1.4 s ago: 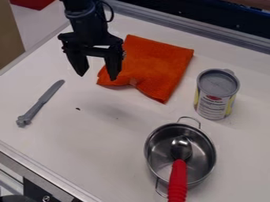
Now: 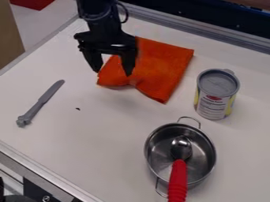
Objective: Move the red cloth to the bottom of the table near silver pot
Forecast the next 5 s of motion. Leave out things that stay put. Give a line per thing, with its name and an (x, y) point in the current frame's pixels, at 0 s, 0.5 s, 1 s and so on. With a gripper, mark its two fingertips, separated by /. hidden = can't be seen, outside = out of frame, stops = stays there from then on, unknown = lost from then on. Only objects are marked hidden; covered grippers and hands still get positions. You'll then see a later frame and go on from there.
orange-red cloth: (147, 67) (147, 67) (147, 67) (147, 67) (147, 67) (143, 70) (127, 84) (115, 100) (107, 117) (94, 125) (95, 123)
black robot gripper: (97, 72)/(128, 76) (115, 64)/(138, 69) (138, 60)/(145, 64) (141, 71)/(144, 72) (141, 73)/(144, 74) (139, 77)/(143, 77) (129, 91)/(133, 91) (122, 105)/(126, 104) (116, 119)/(120, 117) (104, 127)/(108, 125) (104, 119)/(113, 115)

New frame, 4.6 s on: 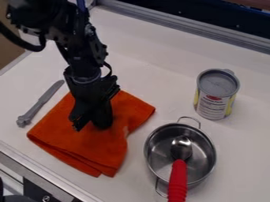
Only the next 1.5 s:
orange-red cloth: (92, 127) (96, 122) (105, 120) (105, 119)
black robot gripper: (101, 129)/(106, 126) (105, 117)/(115, 112) (98, 108)/(120, 94) (80, 99)/(112, 83)

